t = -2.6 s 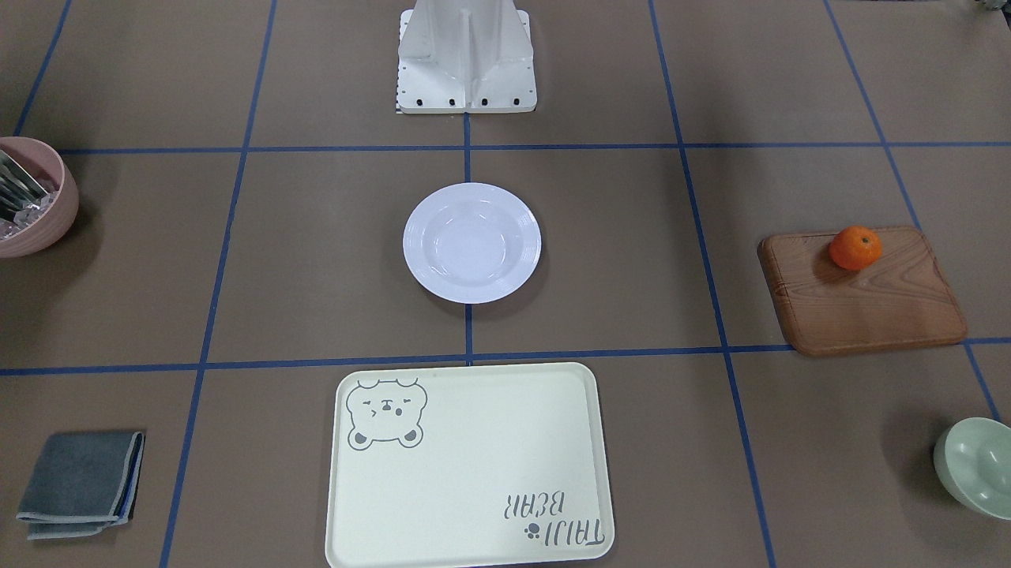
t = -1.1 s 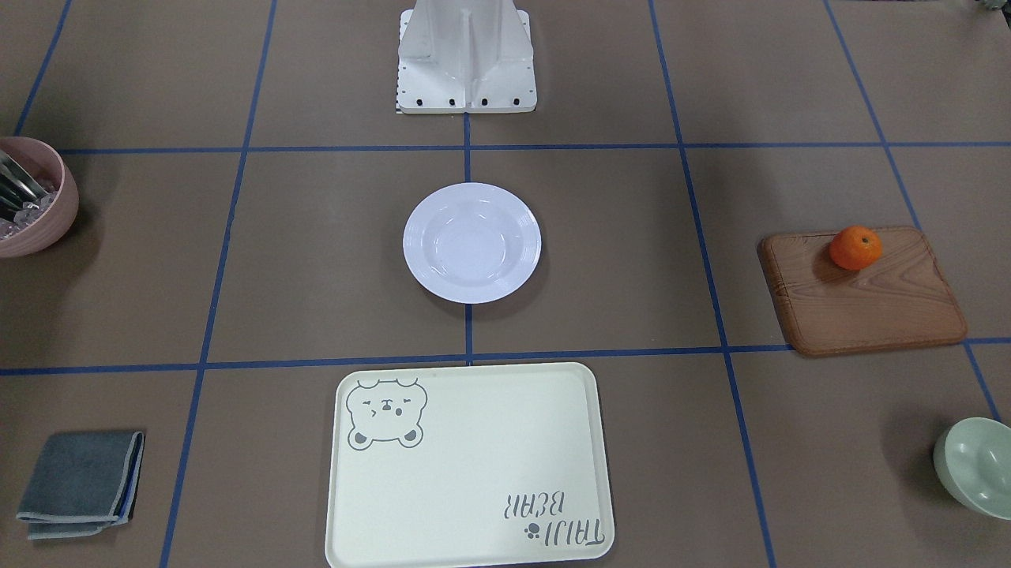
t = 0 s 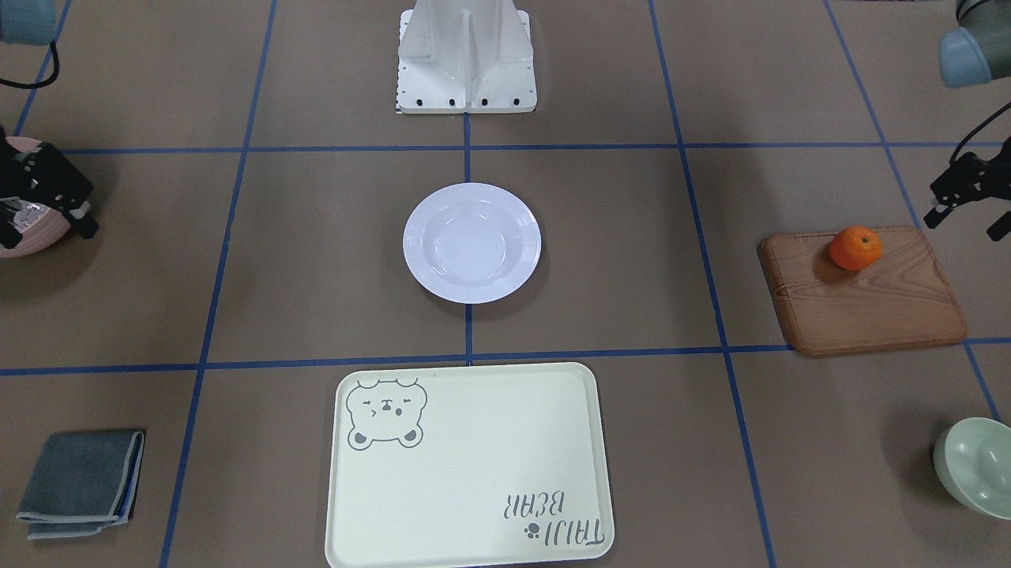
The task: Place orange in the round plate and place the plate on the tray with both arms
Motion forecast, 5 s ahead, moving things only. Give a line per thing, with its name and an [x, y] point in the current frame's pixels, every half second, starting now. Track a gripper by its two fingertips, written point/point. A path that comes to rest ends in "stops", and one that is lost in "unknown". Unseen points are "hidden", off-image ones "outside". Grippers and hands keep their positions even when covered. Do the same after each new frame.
orange fruit: [855, 248] [855, 248] [855, 248] [853, 248] [847, 249] [735, 240] [623, 232] [543, 232] [498, 241] [474, 245] [470, 243]
robot's left gripper: [989, 237]/[930, 226] [927, 243]/[872, 234] [894, 249]/[841, 239] [882, 252]/[831, 242] [868, 253]/[829, 245] [825, 248]/[786, 238] [669, 244]/[627, 242] [537, 222]/[496, 230] [501, 242]/[462, 250] [495, 242]/[456, 248] [508, 237]/[453, 244]
robot's right gripper: [94, 234]/[23, 244] [156, 238]/[88, 244] [158, 240]/[90, 245] [159, 241]/[91, 246] [160, 242]/[91, 247] [165, 243]/[97, 249] [187, 239]/[122, 246] [201, 239]/[136, 246] [206, 238]/[142, 246] [207, 238]/[143, 246] [219, 238]/[160, 242]

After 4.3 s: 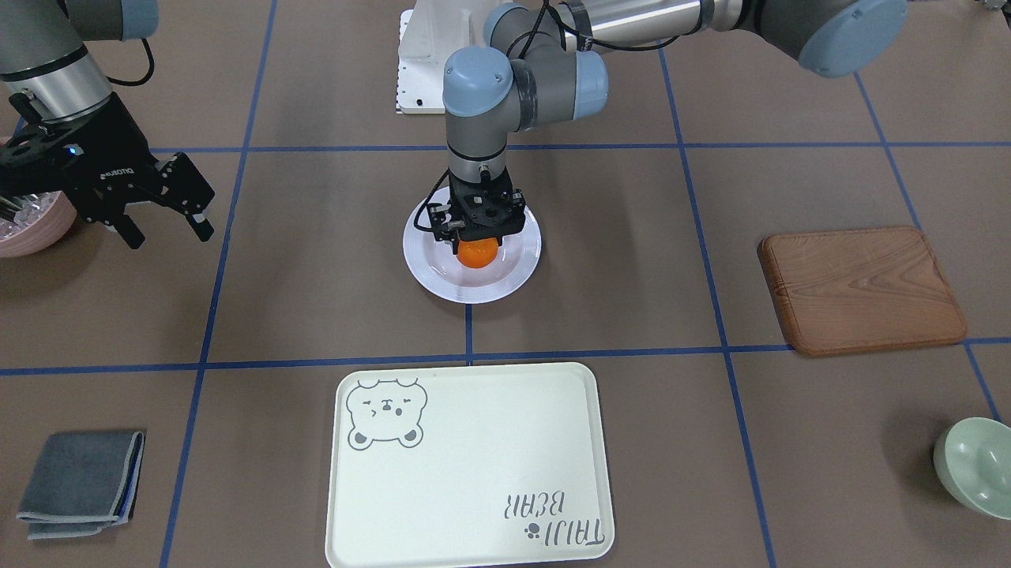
orange fruit: [475, 246] [472, 244] [468, 242] [466, 241] [466, 241] [466, 241] [466, 241] [466, 241] [467, 260] [468, 280] [470, 303]
white round plate: [471, 241] [471, 241] [471, 241] [471, 241] [471, 241] [471, 241] [471, 241] [471, 241] [470, 252] [470, 264] [470, 280]
robot's left gripper: [497, 244]/[458, 251] [497, 235]/[448, 242] [555, 244]/[496, 248] [746, 275]/[680, 271] outside/[932, 266] outside outside outside outside outside outside
robot's right gripper: [206, 238]/[143, 246] [208, 238]/[144, 245] [246, 236]/[193, 237] [324, 220]/[286, 214] [377, 207]/[342, 204] [395, 212]/[366, 210] [419, 227]/[399, 223] [436, 235]/[420, 230] [440, 231]/[436, 230] [435, 235]/[433, 235] [420, 252]/[419, 253]

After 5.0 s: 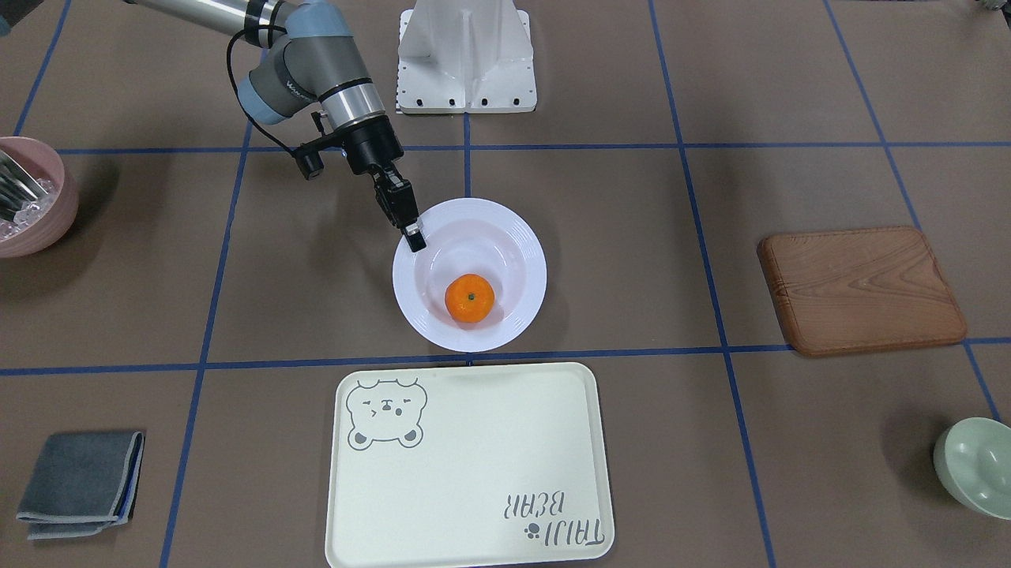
orange fruit: [469, 298] [475, 371] [482, 444] [484, 470] [484, 478] [485, 487] stops
white round plate: [469, 275] [478, 346] [486, 418] [487, 446] [486, 457] [485, 469] stops
robot's right gripper: [420, 252]/[420, 252] [409, 293]/[408, 293] [433, 377]/[432, 377] [437, 437]/[436, 435] [442, 435]/[441, 433] [455, 396]/[430, 386] [387, 403]/[330, 387] [168, 421]/[92, 423] outside outside outside

